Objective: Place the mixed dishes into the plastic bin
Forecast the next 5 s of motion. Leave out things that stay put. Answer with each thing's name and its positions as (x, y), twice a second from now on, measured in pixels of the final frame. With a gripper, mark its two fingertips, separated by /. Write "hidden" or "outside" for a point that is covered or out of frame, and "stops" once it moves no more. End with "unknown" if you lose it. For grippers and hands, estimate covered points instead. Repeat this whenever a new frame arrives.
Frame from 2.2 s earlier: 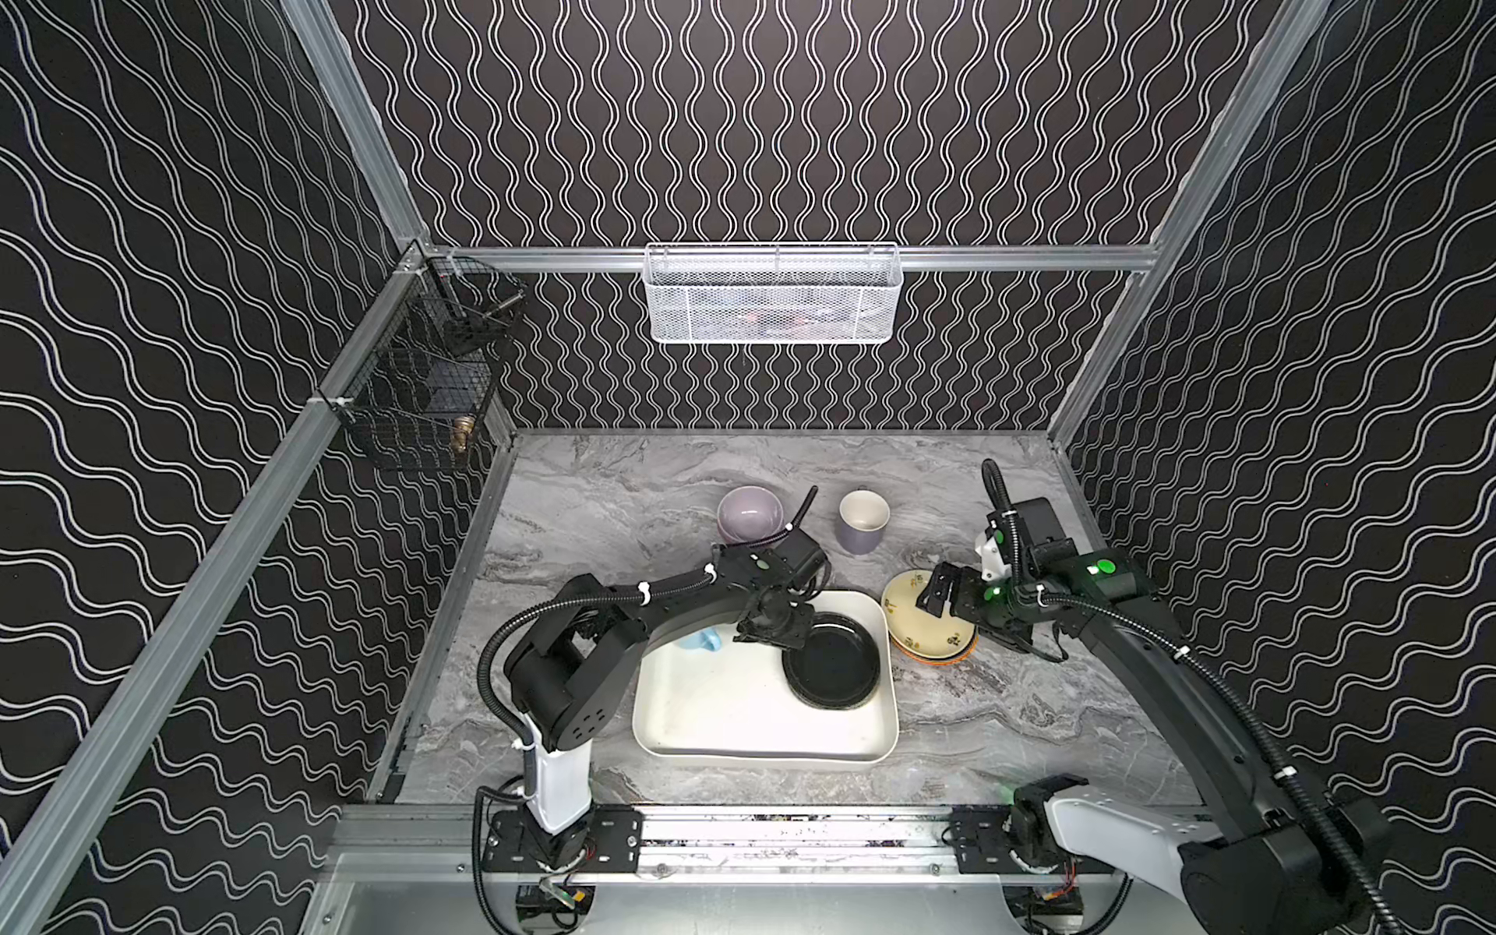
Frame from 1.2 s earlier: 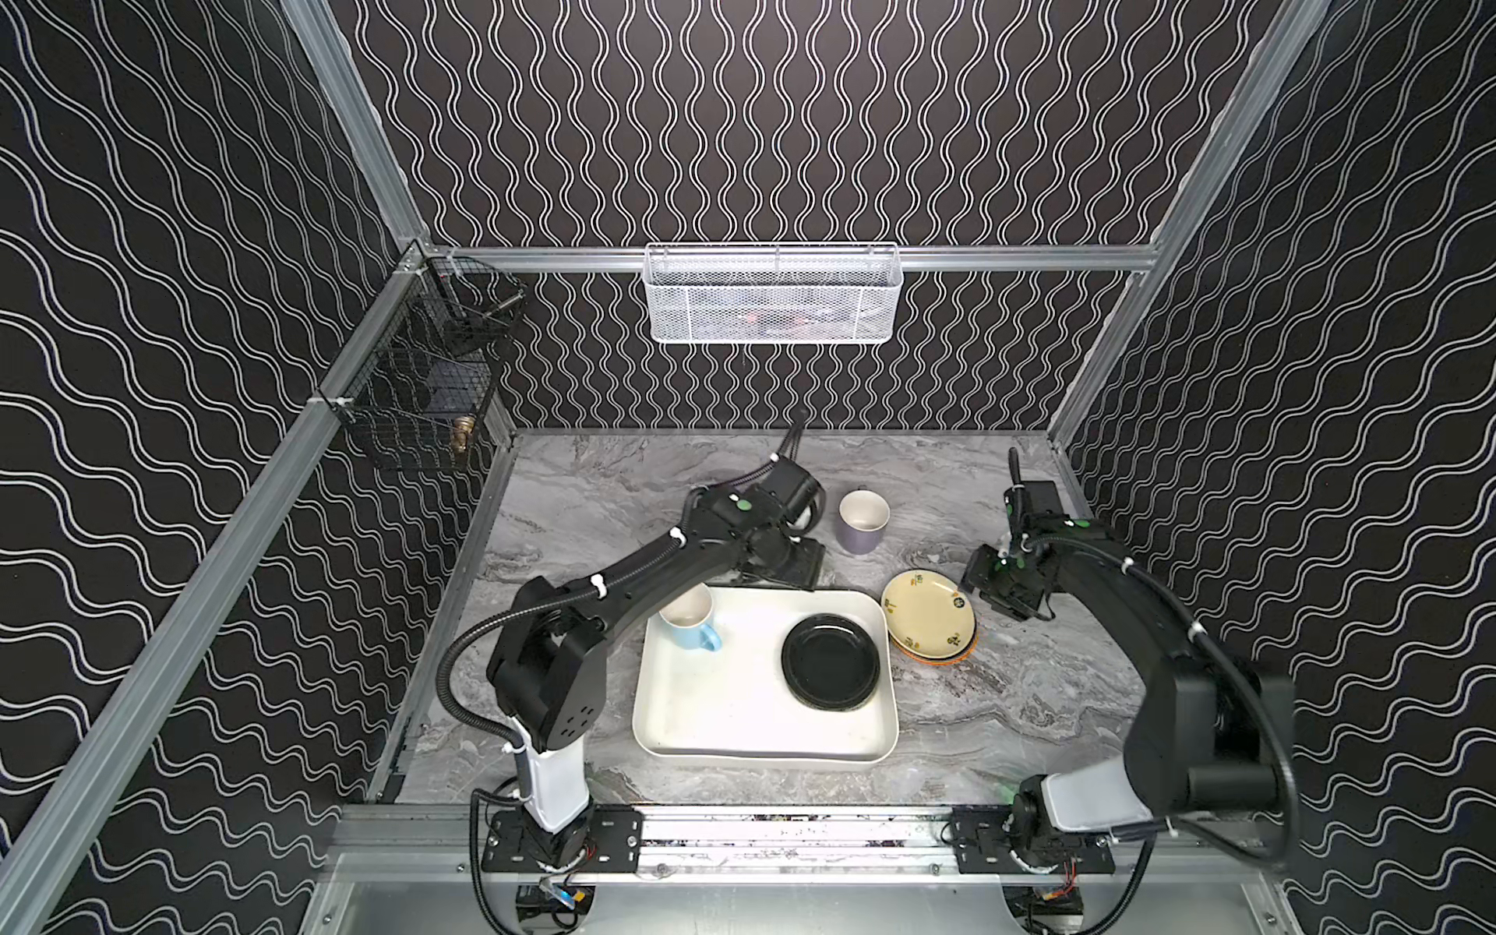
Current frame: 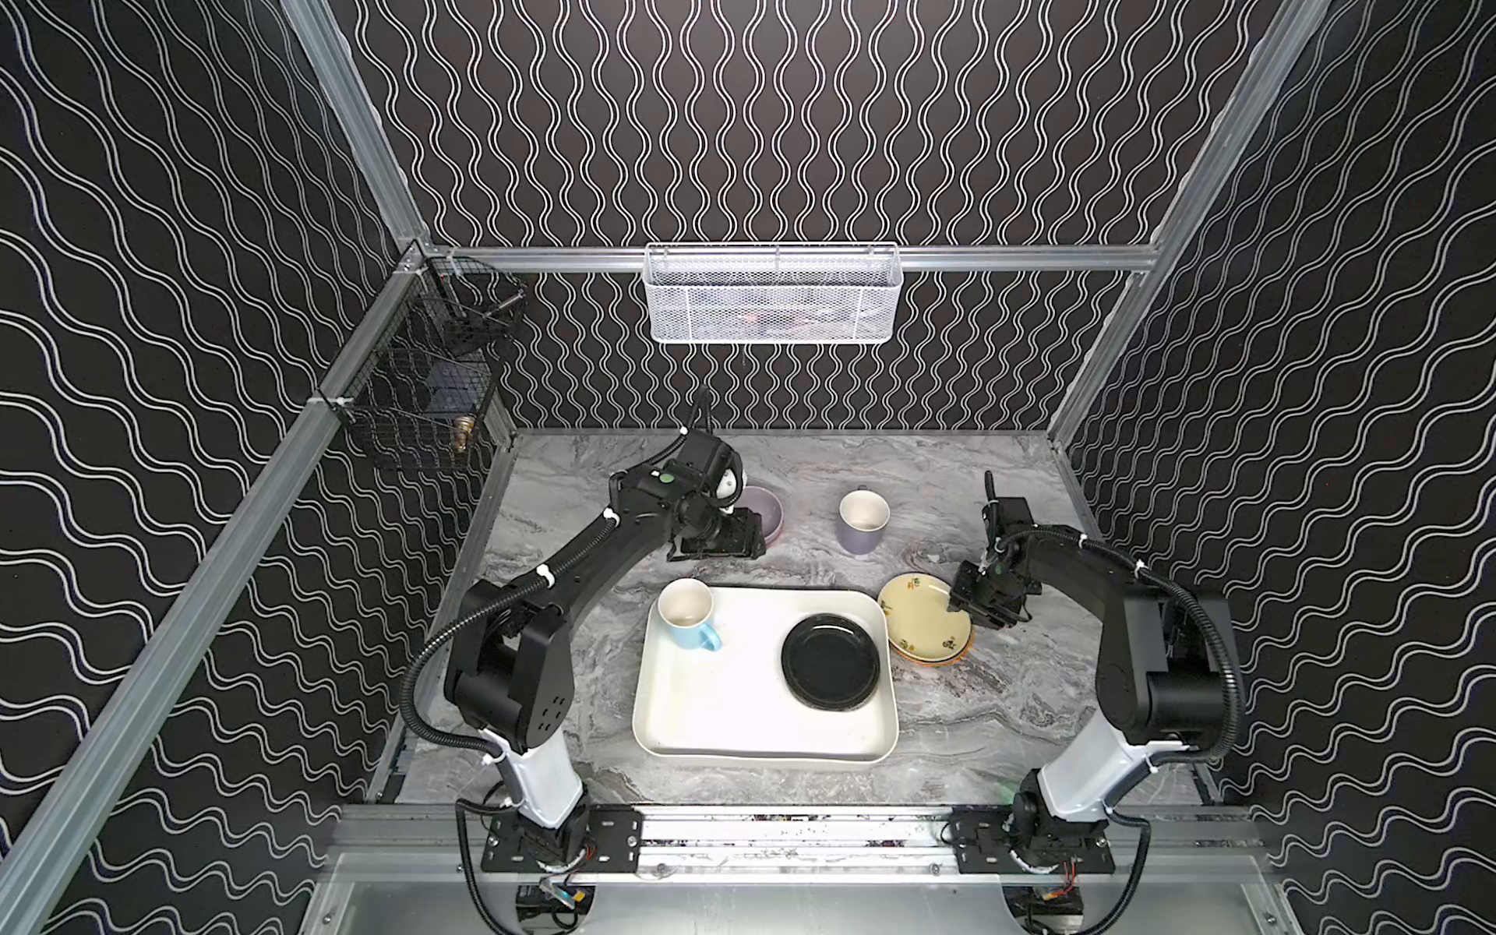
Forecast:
yellow floral plate: (923, 615) (919, 594) (921, 594) (923, 587) (923, 573) (904, 575) (851, 631) (833, 659) stops
robot's left gripper: (729, 550)/(764, 549) (725, 552)/(761, 552) (726, 551)/(761, 551) (720, 544)/(763, 544) (708, 538)/(764, 539) (688, 545)/(746, 545) (676, 553)/(736, 552) (679, 546)/(738, 544) (677, 541)/(735, 538) (677, 540)/(734, 536) (715, 518)/(771, 519)
robot's right gripper: (949, 609)/(971, 620) (958, 617)/(965, 621) (965, 613)/(968, 614) (965, 598)/(967, 599) (970, 582)/(972, 583) (953, 577)/(955, 578) (899, 631)/(901, 631) (879, 649)/(881, 649) (876, 644)/(883, 646) (880, 635)/(894, 637) (959, 599)/(980, 611)

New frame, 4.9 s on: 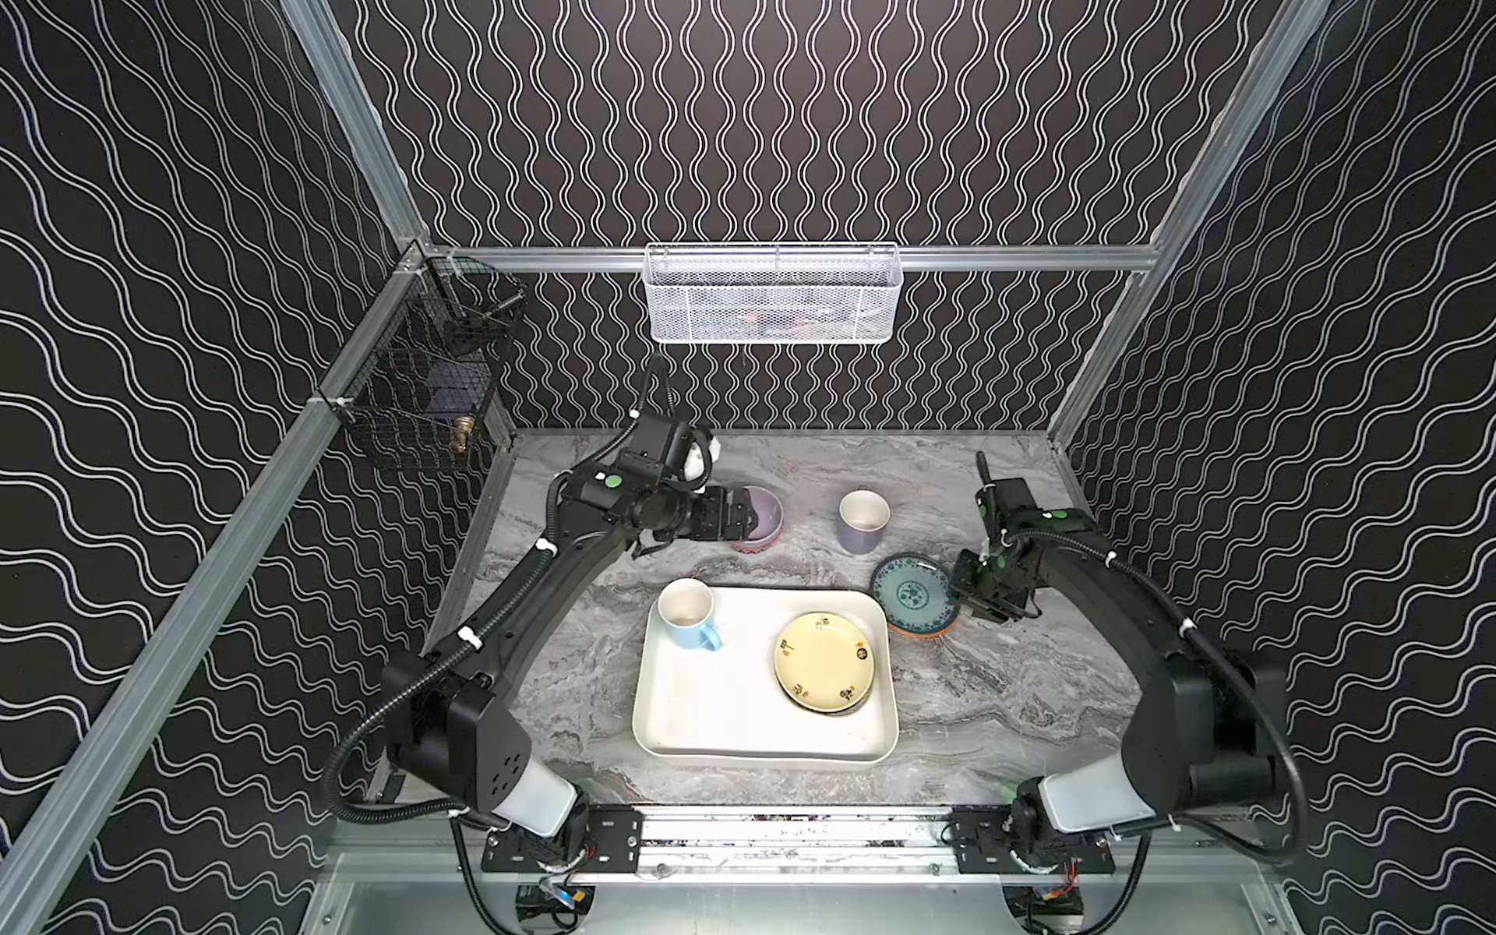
teal patterned plate: (916, 594) (916, 594) (916, 594) (916, 584) (920, 574) (930, 564) (932, 558) (890, 577) (836, 655) (830, 663) (826, 666)
robot's left gripper: (701, 523)/(757, 522) (740, 514)/(795, 517) (746, 512)/(801, 514) (743, 511)/(797, 514) (730, 504)/(787, 504) (714, 519)/(773, 520) (701, 512)/(760, 512) (677, 548)/(736, 548) (665, 568)/(725, 568) stops
robot's right gripper: (950, 601)/(972, 612) (959, 586)/(977, 597) (949, 591)/(966, 601) (954, 593)/(958, 595) (962, 590)/(964, 591) (973, 572)/(975, 573) (980, 561)/(982, 562) (931, 574)/(933, 574) (883, 649)/(885, 650) (876, 655)/(878, 655) (870, 660)/(878, 662)

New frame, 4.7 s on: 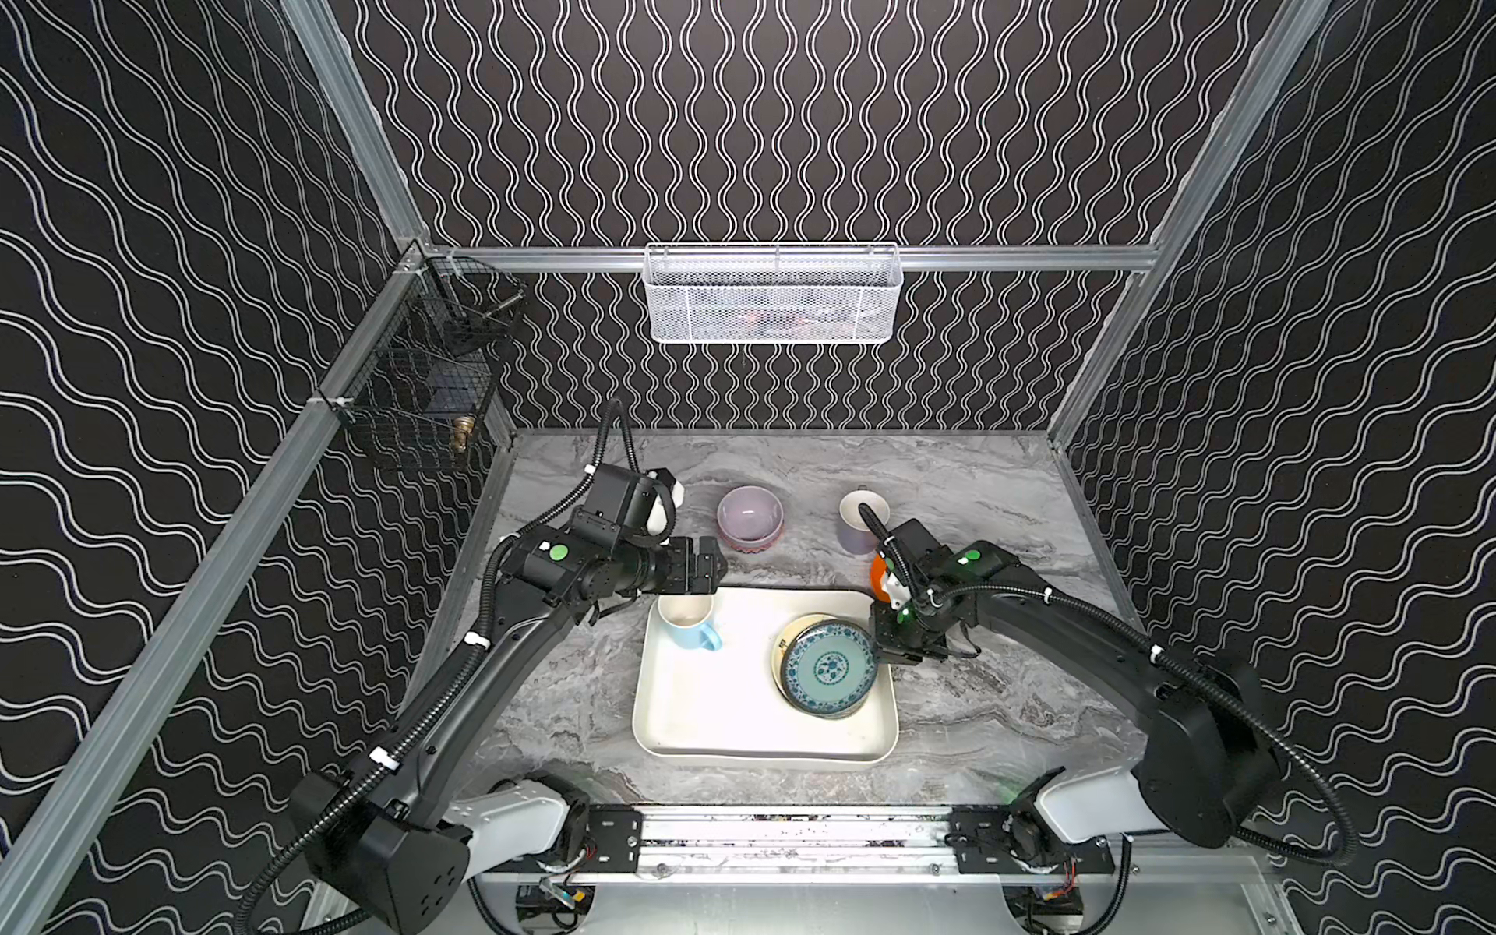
orange plate: (914, 580) (914, 580) (914, 580) (914, 580) (914, 580) (914, 580) (912, 568) (933, 573) (858, 598) (833, 639) (819, 664)
robot's left gripper: (666, 568)/(726, 568) (668, 572)/(727, 571) (669, 575)/(728, 576) (674, 570)/(732, 570) (761, 542)/(817, 553) (789, 537)/(845, 552) (781, 541)/(837, 557) (747, 551)/(803, 566) (688, 564)/(745, 570) (670, 574)/(730, 578) (670, 568)/(731, 570)
robot's right gripper: (874, 658)/(877, 659) (868, 662)/(877, 663) (858, 658)/(874, 660) (874, 598)/(901, 605) (953, 594)/(982, 613) (944, 589)/(962, 604) (946, 591)/(949, 593) (973, 588)/(976, 590) (905, 606)/(908, 607) (867, 655)/(870, 656) (859, 662)/(871, 665)

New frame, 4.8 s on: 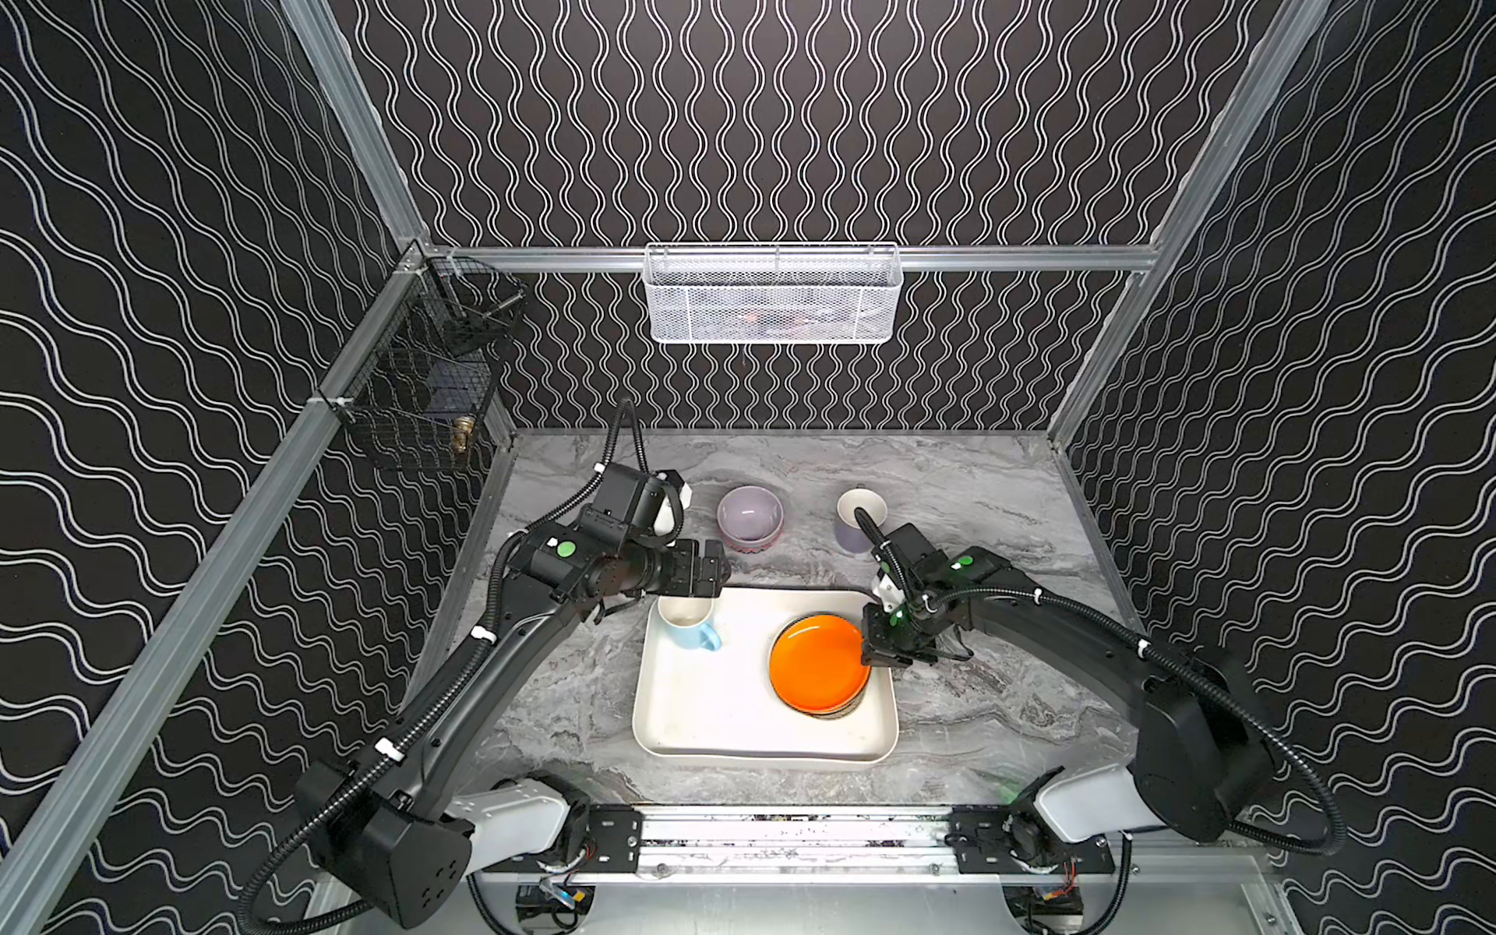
lavender bowl: (748, 514) (748, 514) (748, 514) (748, 514) (748, 514) (750, 516) (753, 517) (757, 518) (760, 514) (735, 537) (711, 559)
robot's left gripper: (669, 569)/(730, 572) (672, 567)/(732, 570) (674, 568)/(734, 571) (695, 521)/(750, 524) (717, 518)/(757, 520) (709, 518)/(748, 521) (719, 518)/(743, 520) (727, 515)/(732, 515) (727, 509)/(730, 509) (726, 483)/(729, 483) (677, 541)/(680, 541)
robot's right gripper: (863, 661)/(866, 662) (859, 662)/(876, 666) (840, 627)/(874, 632) (837, 574)/(883, 581) (856, 544)/(904, 556) (870, 540)/(918, 555) (882, 541)/(930, 556) (890, 549)/(938, 564) stops

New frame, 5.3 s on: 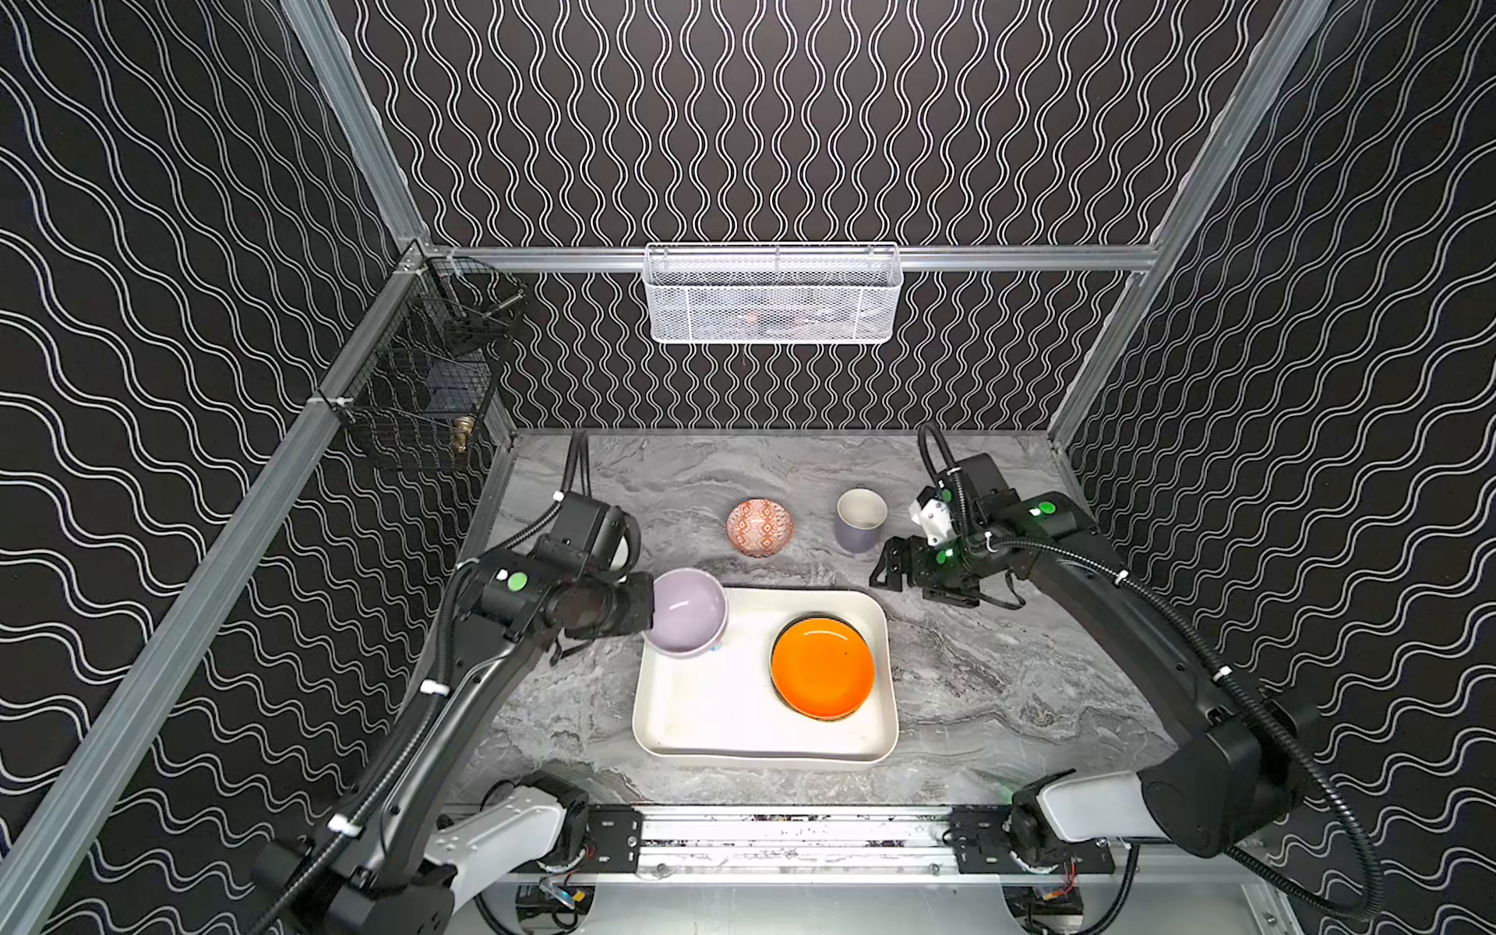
lavender bowl: (685, 610) (666, 671) (670, 692) (699, 704) (730, 709) (745, 712) stops
robot's left gripper: (643, 611)/(646, 611) (625, 673)/(628, 672) (631, 693)/(635, 693) (658, 698)/(661, 698) (694, 700)/(698, 700) (707, 706)/(710, 707) (700, 694)/(736, 701) (677, 592)/(745, 596) (642, 530)/(708, 528) (626, 529)/(690, 524) (619, 538)/(682, 531)
robot's right gripper: (872, 582)/(921, 594) (871, 590)/(922, 600) (871, 598)/(922, 608) (871, 600)/(923, 610) (881, 606)/(933, 615) (886, 609)/(940, 619) (885, 604)/(939, 614) (838, 547)/(869, 552) (779, 525)/(804, 529) (775, 535)/(796, 539) (780, 539)/(789, 540)

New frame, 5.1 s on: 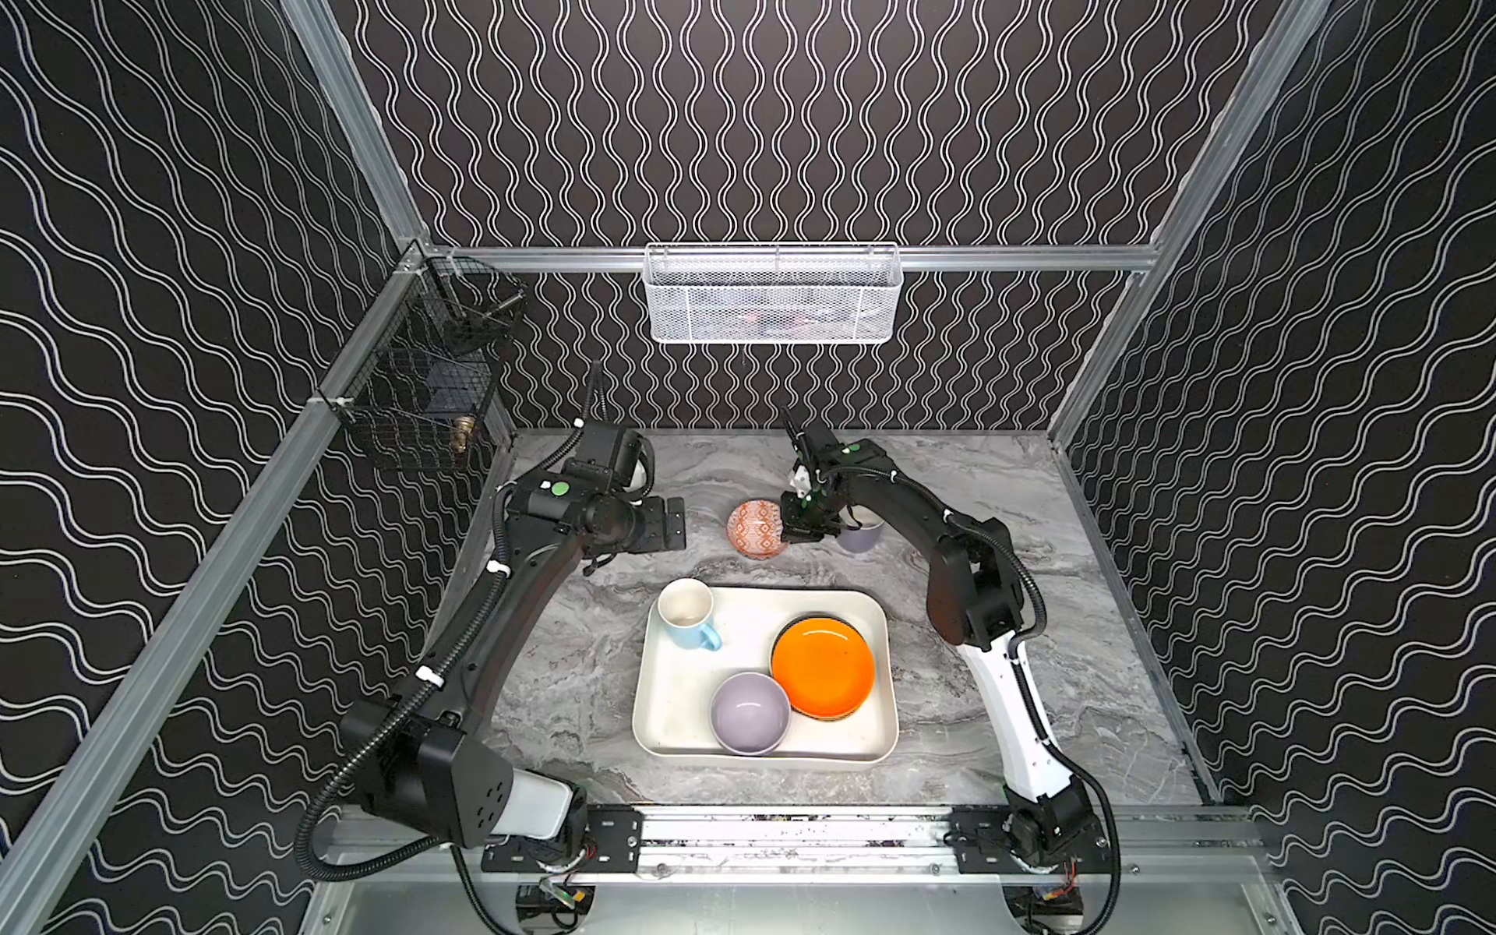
red and white patterned bowl: (760, 528) (757, 521) (756, 546) (754, 622) (755, 690) (755, 701) stops
robot's left gripper: (619, 538)/(682, 532) (619, 539)/(682, 532) (614, 548)/(678, 541) (613, 588)/(675, 577) (611, 601)/(673, 588) (603, 606)/(666, 591) (603, 608)/(666, 593) (602, 607)/(665, 592) (600, 606)/(663, 591) (602, 588)/(667, 574) (625, 537)/(688, 526)
robot's right gripper: (781, 538)/(788, 540) (783, 528)/(786, 529) (799, 521)/(802, 521) (798, 621)/(801, 620) (791, 680)/(794, 679) (786, 688)/(789, 687) (792, 696)/(795, 695) (800, 691)/(803, 690) (788, 689)/(809, 680) (823, 626)/(859, 624) (885, 528)/(921, 540)

